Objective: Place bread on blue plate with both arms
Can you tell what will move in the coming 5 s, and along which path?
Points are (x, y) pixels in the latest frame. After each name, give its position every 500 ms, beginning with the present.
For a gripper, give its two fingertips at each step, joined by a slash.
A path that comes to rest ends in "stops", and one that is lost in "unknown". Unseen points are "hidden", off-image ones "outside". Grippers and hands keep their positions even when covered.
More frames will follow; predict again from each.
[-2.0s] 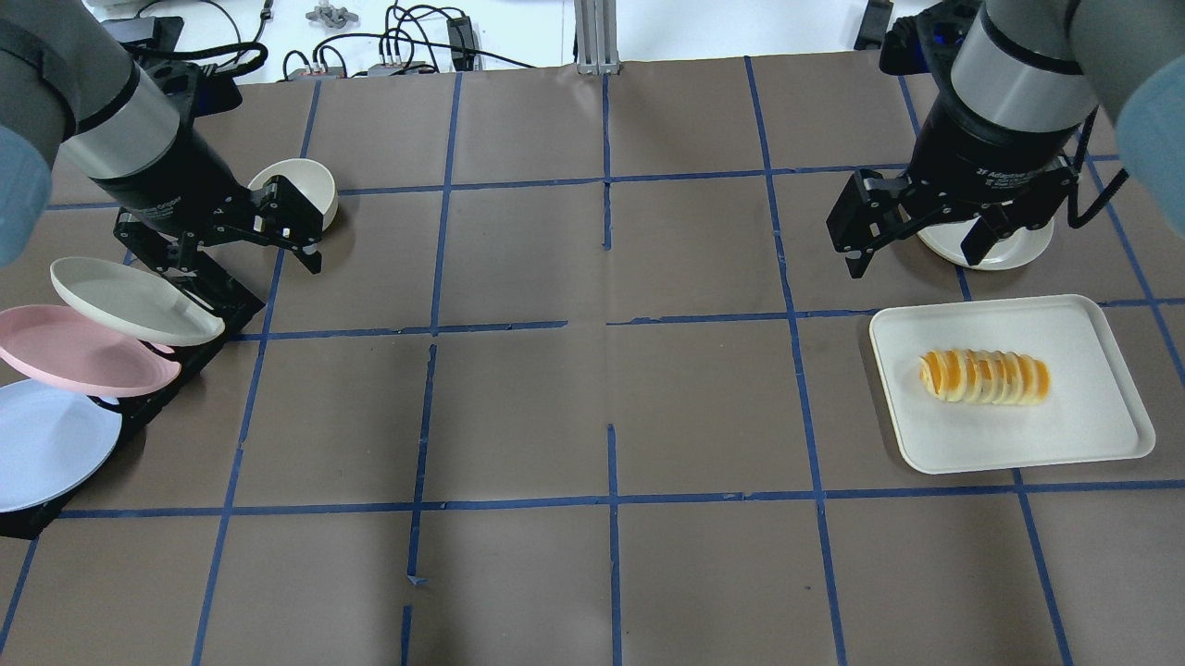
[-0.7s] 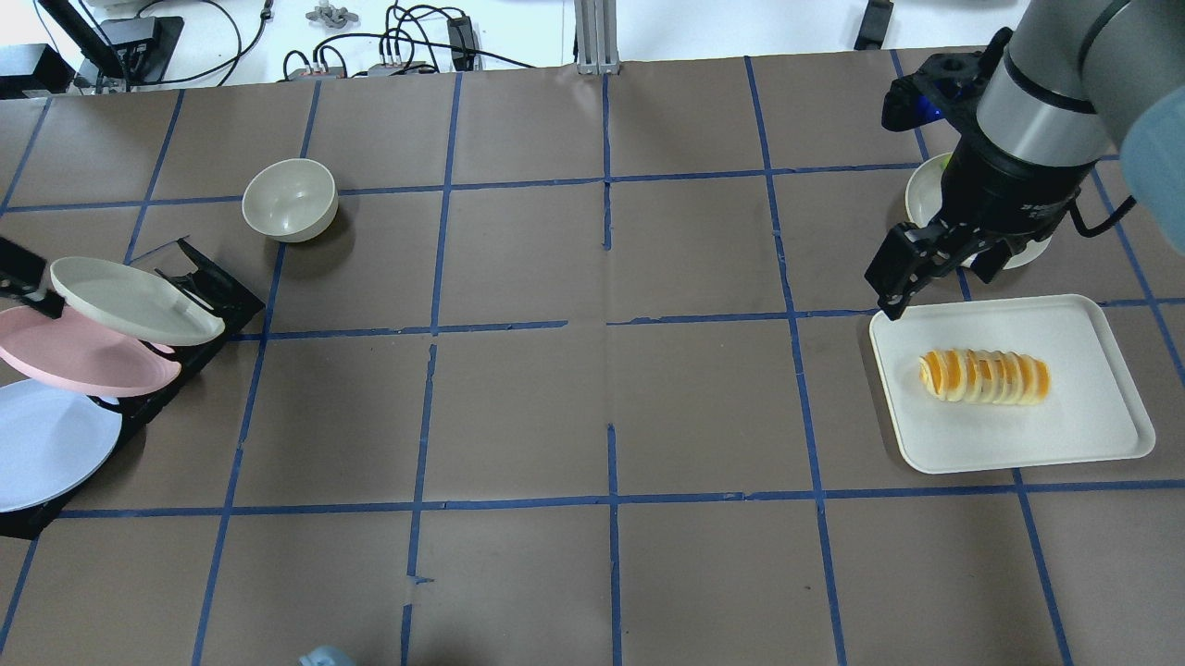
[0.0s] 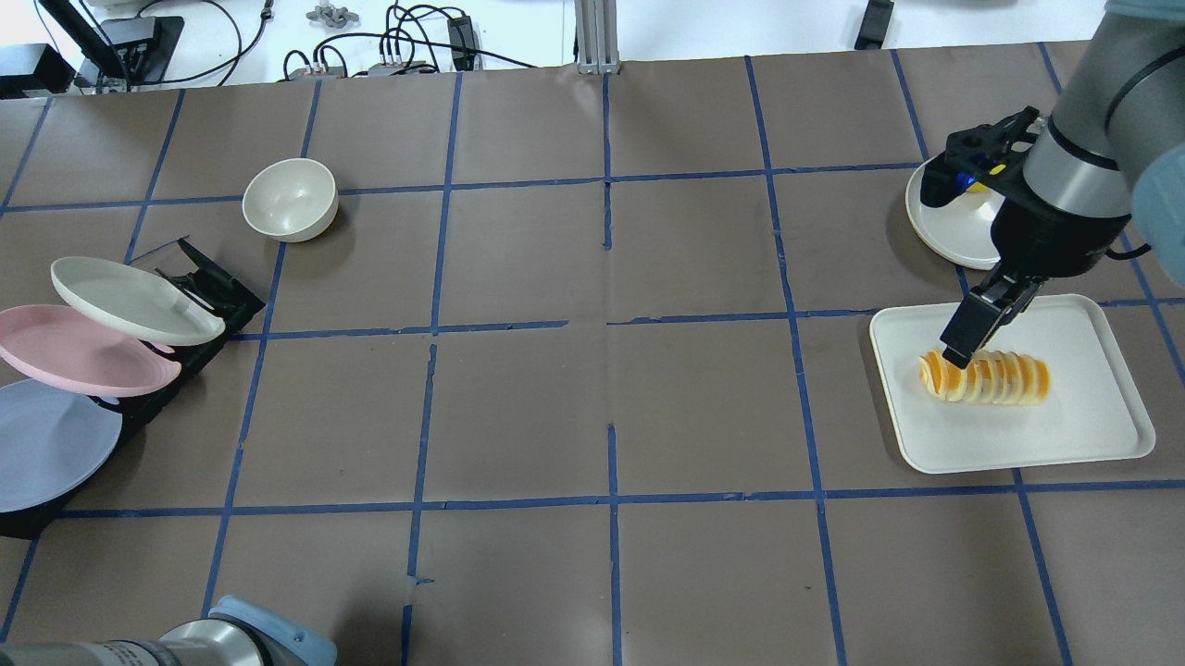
striped bread roll: (985, 377) (985, 377) (985, 377) (985, 377) (985, 377) (985, 378) (986, 379) (987, 380) (990, 376) (992, 348) (961, 328)
blue plate: (30, 444) (30, 444) (30, 444) (30, 444) (30, 444) (26, 442) (15, 436) (5, 430) (0, 425) (76, 364) (229, 302)
robot's left gripper: outside outside outside outside outside/(1, 414) outside/(1, 423) outside outside outside outside (211, 303)/(214, 301)
robot's right gripper: (949, 374)/(1000, 322) (946, 391)/(978, 335) (978, 385)/(991, 327) (991, 380)/(998, 325) (979, 388)/(984, 334) (970, 386)/(972, 332) (963, 403)/(962, 349) (964, 405)/(960, 355) (966, 382)/(966, 374) (976, 349)/(978, 342) (925, 294)/(931, 290)

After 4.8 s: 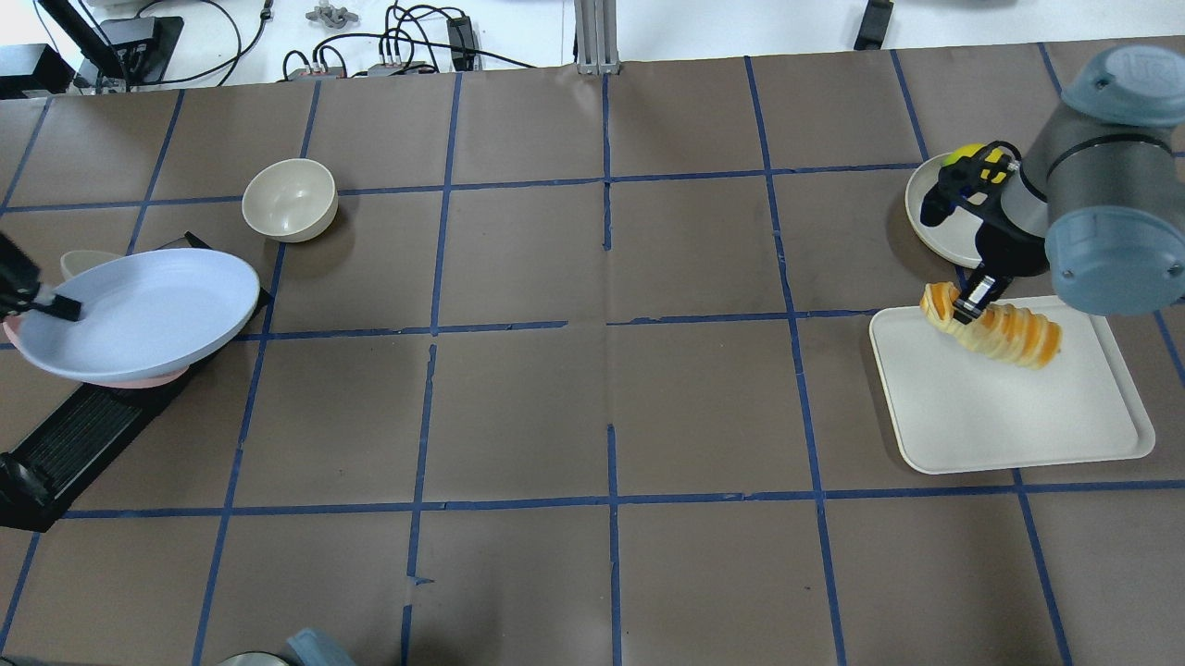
striped bread roll: (992, 327) (926, 330) (867, 336) (820, 351) (721, 332) (639, 321) (587, 329) (564, 339) (553, 339) stops
blue plate: (139, 314) (329, 288) (487, 274) (544, 295) (540, 308) stops
robot's left gripper: (91, 320)/(94, 317) (320, 295)/(324, 293) (460, 279)/(464, 277) (472, 307)/(498, 285) (367, 301)/(418, 269) (286, 307)/(346, 281) (207, 296)/(280, 274) (142, 283)/(229, 260) (137, 271)/(228, 242) (169, 247)/(259, 220) (185, 245)/(275, 221)
robot's right gripper: (960, 318)/(964, 313) (880, 288)/(888, 285) (828, 314)/(837, 312) (789, 319)/(797, 318) (703, 299)/(711, 298) (621, 282)/(628, 281) (575, 297)/(582, 296) (548, 311)/(555, 310) (535, 311)/(557, 310) (511, 305)/(575, 303) (503, 287)/(570, 283)

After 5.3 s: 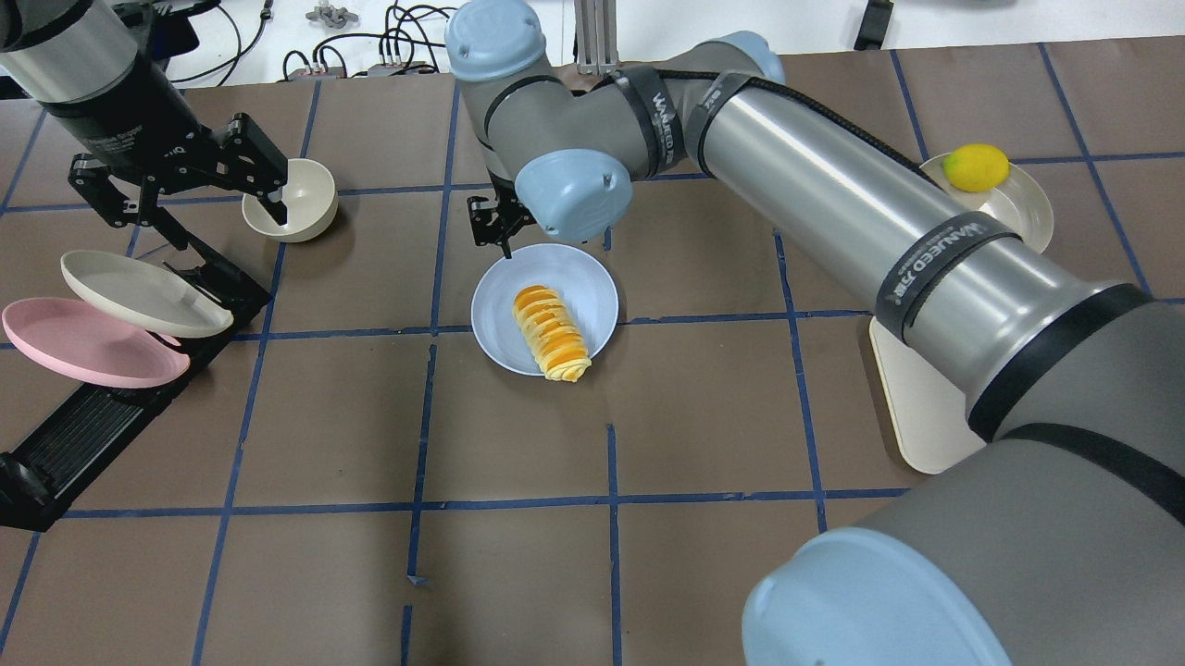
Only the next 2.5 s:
robot's left gripper: (195, 246)/(285, 223) (197, 244)/(288, 222) (241, 246)/(332, 223) (266, 276)/(356, 250) (257, 284)/(349, 257) (254, 283)/(346, 258)
robot's right gripper: (513, 253)/(582, 240) (630, 181)/(708, 169) (730, 193)/(820, 185) (786, 151)/(884, 145) (802, 154)/(905, 147) (805, 154)/(908, 148)

